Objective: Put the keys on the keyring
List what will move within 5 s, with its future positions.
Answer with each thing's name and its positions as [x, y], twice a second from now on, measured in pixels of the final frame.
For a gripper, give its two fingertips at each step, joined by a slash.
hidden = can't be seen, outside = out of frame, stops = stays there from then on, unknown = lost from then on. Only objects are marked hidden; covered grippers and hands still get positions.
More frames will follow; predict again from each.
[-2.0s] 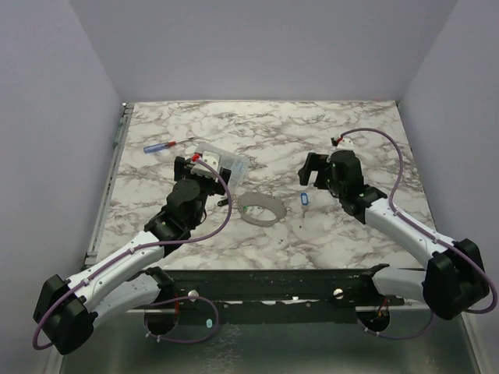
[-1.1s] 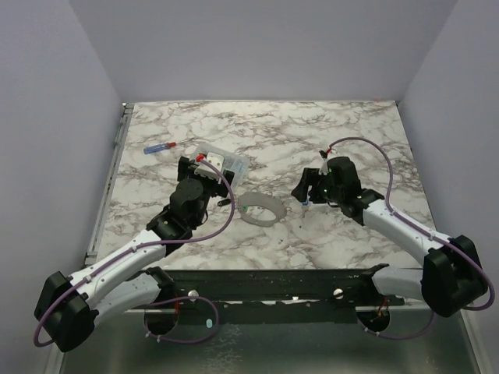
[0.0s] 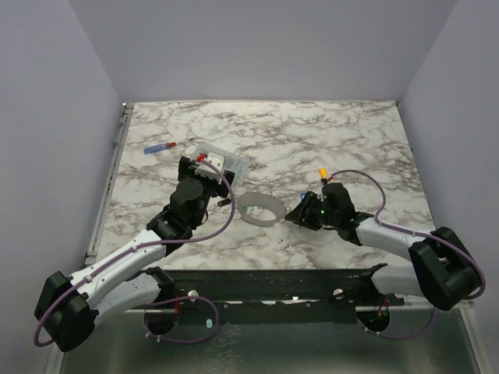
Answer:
large flat metal keyring: [261, 209] [261, 209] [260, 208] [259, 207] [259, 207] [259, 207] [256, 208] [245, 211] stops
green-tagged key: [245, 209] [244, 209] [243, 208] [243, 208] [243, 208] [243, 208] [241, 207] [229, 207] stops
black-tagged key: [224, 203] [224, 203] [224, 203] [224, 203] [224, 203] [224, 203] [222, 202] [213, 198] stops
robot's right gripper: [286, 216]/[294, 221] [281, 216]/[287, 222] [281, 216]/[285, 219] [283, 213]/[289, 217] [281, 211]/[295, 206] [272, 229]/[281, 217] [275, 218]/[275, 217] [244, 218]/[248, 215] [250, 223]/[257, 213] [261, 240]/[264, 228] [258, 233]/[260, 223]

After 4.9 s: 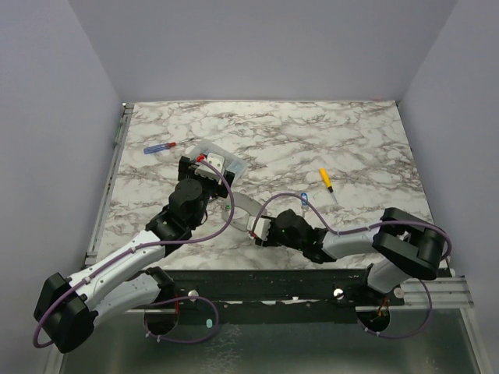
green-tagged key: [228, 207] [228, 207] [228, 207] [228, 207] [231, 206] [233, 208] [234, 209] [234, 209] [236, 204] [238, 204] [242, 208]
black-tagged key: [213, 198] [213, 198] [213, 198] [213, 198] [216, 201] [218, 200] [218, 200] [218, 200] [225, 202] [228, 201] [234, 201]
robot's left gripper: [197, 160]/[225, 170] [196, 160]/[225, 170] [196, 160]/[225, 170] [196, 160]/[225, 170] [196, 160]/[225, 170] [196, 159]/[225, 169] [196, 159]/[225, 169] [196, 159]/[225, 169] [196, 159]/[225, 169] [198, 159]/[226, 170] [211, 160]/[237, 174]
robot's right gripper: [259, 233]/[261, 223] [257, 229]/[258, 223] [255, 226]/[259, 216] [257, 224]/[257, 224] [251, 223]/[251, 223] [244, 239]/[250, 228] [255, 236]/[264, 224] [260, 237]/[266, 230] [262, 233]/[262, 233] [265, 226]/[265, 226] [268, 214]/[268, 214]

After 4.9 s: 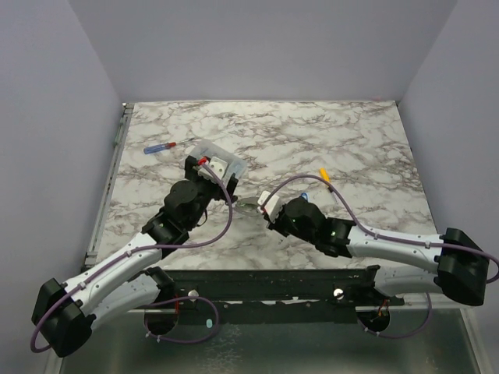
large flat metal keyring: [251, 206] [257, 210] [267, 219] [271, 221] [267, 222] [265, 225] [262, 226] [259, 226] [256, 222] [251, 212] [247, 203]
green-tagged key: [241, 207] [247, 212] [265, 227] [276, 244] [270, 244] [268, 248] [262, 248] [255, 248] [249, 244] [246, 233] [242, 221]
black-tagged key: [233, 200] [241, 209] [270, 245] [277, 246] [267, 246] [261, 251] [259, 250] [256, 249] [249, 247] [247, 237] [244, 227]
robot's left gripper: [209, 160]/[235, 174] [226, 163]/[248, 185] [236, 172]/[252, 197] [250, 191]/[255, 213] [259, 203]/[260, 219] [260, 205]/[260, 220] [260, 207]/[260, 218] [260, 211]/[260, 213] [257, 205]/[257, 205] [253, 196]/[253, 196] [249, 190]/[249, 190]
robot's right gripper: [268, 215]/[268, 215] [273, 208]/[273, 208] [273, 209]/[273, 209] [275, 209]/[275, 209] [274, 212]/[274, 212] [269, 215]/[269, 215] [265, 217]/[265, 217] [263, 217]/[263, 217] [259, 213]/[259, 212] [250, 203]/[251, 200] [245, 200]/[248, 193]

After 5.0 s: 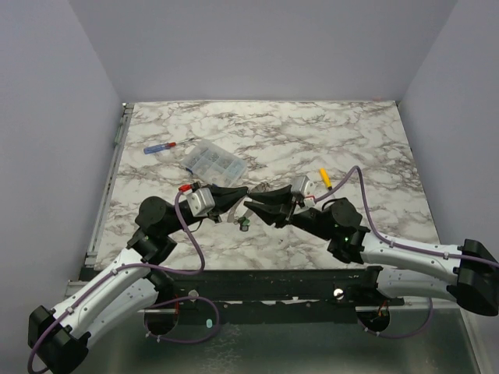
large flat metal keyring: [247, 203] [246, 205] [251, 213] [255, 229] [254, 238] [250, 248] [237, 258] [230, 261] [230, 261] [230, 261] [233, 251]
green-tagged key: [242, 221] [235, 220] [246, 225] [249, 244] [248, 255] [261, 253] [252, 246] [241, 244] [241, 244] hidden hidden
black-tagged key: [244, 227] [239, 228] [249, 229] [252, 248] [251, 256] [257, 252] [252, 238] hidden hidden hidden hidden
robot's left gripper: [249, 190]/[249, 190] [247, 187]/[247, 187] [244, 187]/[245, 189] [249, 184]/[253, 202] [255, 208]/[254, 224] [246, 210]/[245, 233] [243, 189]/[249, 211] [209, 171]/[227, 179] [189, 165]/[209, 169] [185, 165]/[206, 169] [184, 166]/[204, 170]
robot's right gripper: [245, 200]/[248, 193] [244, 192]/[244, 192] [252, 201]/[252, 201] [257, 222]/[257, 222] [261, 230]/[261, 230] [261, 222]/[261, 222] [260, 228]/[256, 216] [241, 244]/[247, 228] [229, 256]/[250, 248] [232, 254]/[252, 249] [236, 242]/[252, 237]

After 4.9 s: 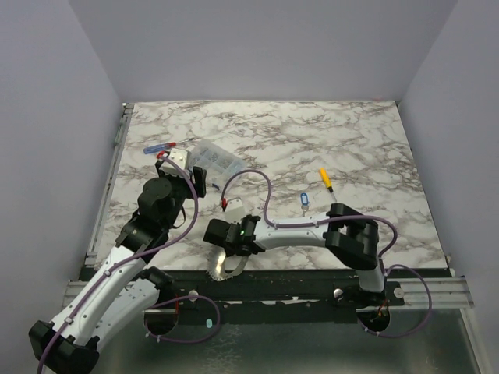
large flat metal keyring: [228, 257] [245, 232] [259, 217] [264, 213] [264, 212] [266, 212] [270, 211] [281, 212] [278, 209] [273, 208] [264, 206]
green-tagged key: hidden hidden [264, 198] hidden hidden hidden hidden [288, 209] [285, 208] [284, 211] [280, 216]
black-tagged key: hidden hidden hidden [278, 185] [278, 185] [278, 185] [279, 185] [289, 183] hidden hidden [278, 200]
robot's left gripper: [184, 165]/[205, 170] [189, 166]/[209, 171] [216, 176]/[230, 183] [247, 211]/[260, 221] [258, 223]/[267, 231] [257, 229]/[264, 234] [265, 230]/[266, 231] [268, 229]/[268, 229] [269, 222]/[269, 222] [264, 215]/[264, 215] [254, 212]/[254, 213]
robot's right gripper: [235, 245]/[251, 240] [250, 218]/[266, 216] [268, 199]/[283, 199] [285, 187]/[310, 189] [298, 192]/[324, 194] [301, 195]/[325, 197] [303, 197]/[325, 198] [306, 197]/[328, 199] [301, 198]/[321, 192] [277, 217]/[286, 200] [274, 223]/[278, 206]

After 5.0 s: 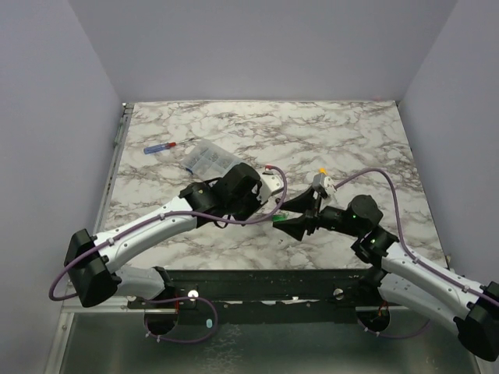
large flat metal keyring: [262, 206] [258, 218] [257, 224] [255, 224] [255, 224] [255, 225] [259, 218] [264, 214] [266, 214] stops
green-tagged key: [278, 217] [262, 236] [251, 247] [249, 248] [249, 248] [249, 248] [255, 247] [258, 245] [260, 242] [262, 245] [265, 248]
black-tagged key: [278, 201] [265, 222] [258, 234] [258, 235] [257, 235] [256, 236] [258, 236] [261, 236] [263, 237] [263, 240] [267, 241]
robot's left gripper: [254, 212]/[254, 212] [253, 210]/[253, 210] [254, 213]/[254, 213] [255, 215]/[255, 215] [255, 216]/[255, 216] [254, 208]/[259, 219] [254, 184]/[263, 203] [260, 190]/[264, 202] [262, 194]/[266, 206] [269, 195]/[271, 202] [272, 199]/[272, 199]
robot's right gripper: [273, 223]/[278, 206] [268, 224]/[270, 209] [260, 219]/[260, 210] [256, 220]/[257, 212] [254, 218]/[254, 215] [255, 219]/[255, 219] [263, 204]/[263, 204] [268, 194]/[268, 194] [272, 196]/[272, 196] stops

